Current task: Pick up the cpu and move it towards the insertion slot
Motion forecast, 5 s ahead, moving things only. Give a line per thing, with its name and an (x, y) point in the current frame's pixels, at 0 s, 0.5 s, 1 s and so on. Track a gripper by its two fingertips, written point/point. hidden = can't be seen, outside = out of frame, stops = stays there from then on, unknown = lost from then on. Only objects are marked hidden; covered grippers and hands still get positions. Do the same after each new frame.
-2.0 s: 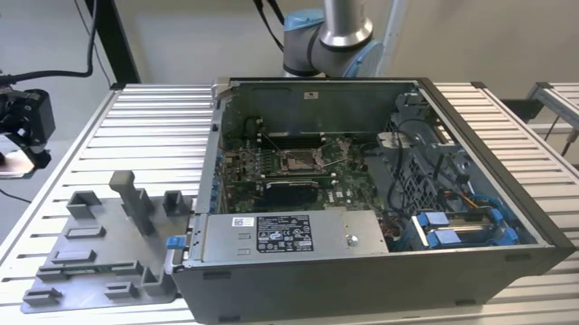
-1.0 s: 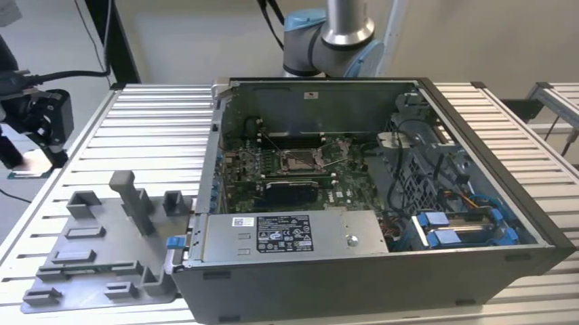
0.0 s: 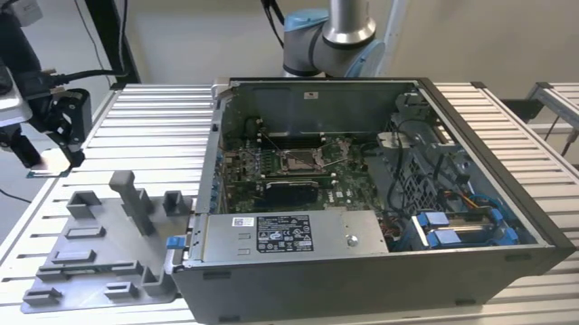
square CPU chip: (50, 162) (59, 162) (69, 162) (78, 162) (87, 161) (95, 161) (104, 161) (113, 160) (121, 160) (130, 160) (138, 160)
gripper: (57, 164)/(57, 164) (65, 164)/(65, 164) (74, 164)/(74, 164) (83, 163)/(83, 163) (92, 163)/(92, 163) (100, 163)/(100, 163) (108, 163)/(108, 163) (116, 163)/(116, 163) (124, 162)/(124, 162) (133, 162)/(133, 162) (141, 162)/(141, 162)

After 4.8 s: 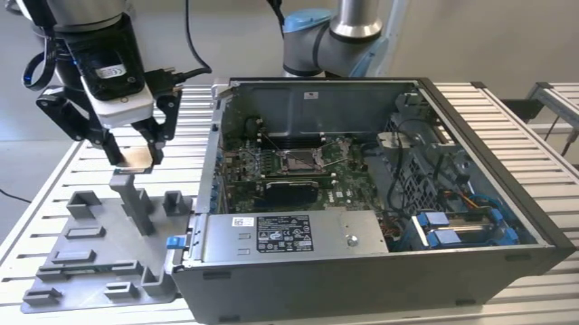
square CPU chip: (135, 160) (143, 159) (152, 159) (161, 159) (170, 158) (179, 158) (189, 158) (200, 157) (215, 157) (227, 157) (237, 156)
gripper: (138, 162)/(138, 162) (146, 162)/(146, 162) (154, 162)/(154, 162) (163, 162)/(163, 162) (172, 161)/(172, 161) (180, 161)/(180, 161) (189, 161)/(189, 161) (200, 161)/(200, 161) (215, 160)/(215, 160) (228, 160)/(228, 160) (236, 160)/(236, 160)

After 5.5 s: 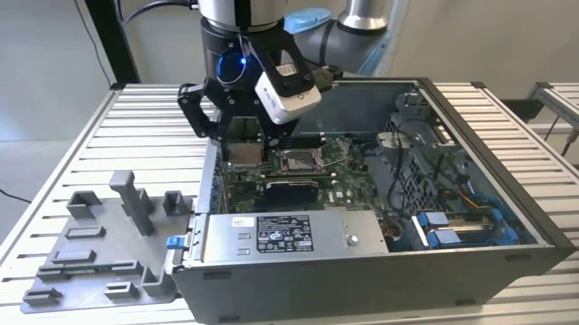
square CPU chip: (244, 156) (256, 156) (267, 155) (277, 155) (288, 154) (296, 154) (304, 154) (311, 153) stops
gripper: (244, 159)/(244, 159) (254, 159)/(254, 159) (265, 159)/(265, 159) (277, 158)/(277, 158) (285, 158)/(285, 158) (296, 158)/(296, 158) (307, 158)/(307, 158) stops

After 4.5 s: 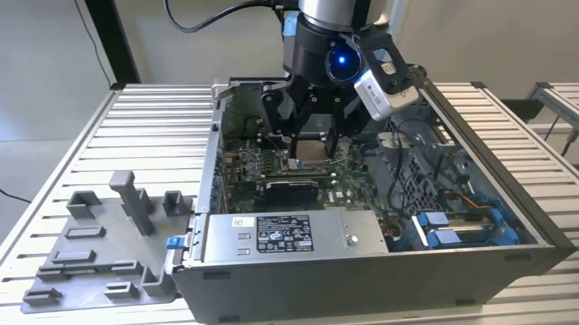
square CPU chip: (311, 153) (310, 149) (309, 146) (308, 143) (306, 140) (306, 137) (305, 135) (304, 133) (304, 131) (303, 128) (302, 125)
gripper: (308, 157)/(308, 157) (307, 154)/(307, 154) (306, 150)/(306, 150) (305, 147)/(305, 147) (304, 144)/(304, 144) (303, 141)/(303, 141) (302, 139)/(302, 139) (301, 137)/(301, 137) (301, 134)/(301, 134) (300, 132)/(300, 132) (299, 129)/(299, 129)

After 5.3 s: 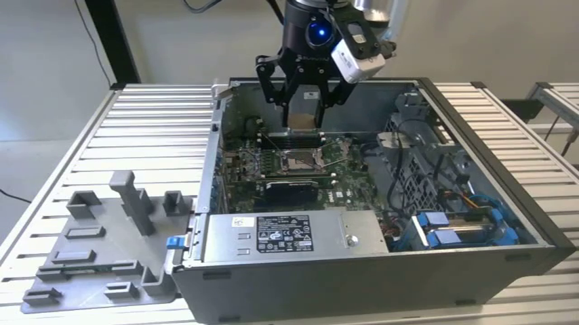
square CPU chip: (301, 124) (301, 120) (300, 117) (299, 114) (301, 112) (302, 110) (303, 108) (304, 107) (306, 105) (307, 103) (309, 101)
gripper: (299, 128)/(299, 128) (298, 124)/(298, 124) (297, 121)/(297, 121) (297, 118)/(297, 118) (296, 115)/(296, 115) (298, 114)/(298, 114) (300, 112)/(300, 112) (302, 110)/(302, 110) (303, 108)/(303, 108) stops

